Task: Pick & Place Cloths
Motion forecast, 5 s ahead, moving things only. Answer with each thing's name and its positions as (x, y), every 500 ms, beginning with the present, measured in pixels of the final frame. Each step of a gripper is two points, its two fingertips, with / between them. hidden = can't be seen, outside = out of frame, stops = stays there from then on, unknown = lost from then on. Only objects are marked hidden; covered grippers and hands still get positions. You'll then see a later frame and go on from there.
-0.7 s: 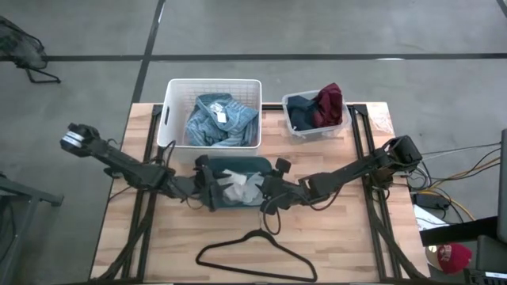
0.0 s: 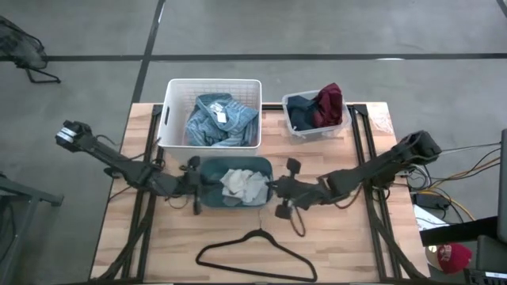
robot's left gripper: (222, 183)/(222, 184) (202, 190)/(202, 190) (195, 187)/(195, 187) (189, 186)/(189, 187) stops
robot's right gripper: (264, 183)/(264, 183) (286, 194)/(286, 194) (308, 185)/(308, 185) (321, 180)/(321, 180) stops

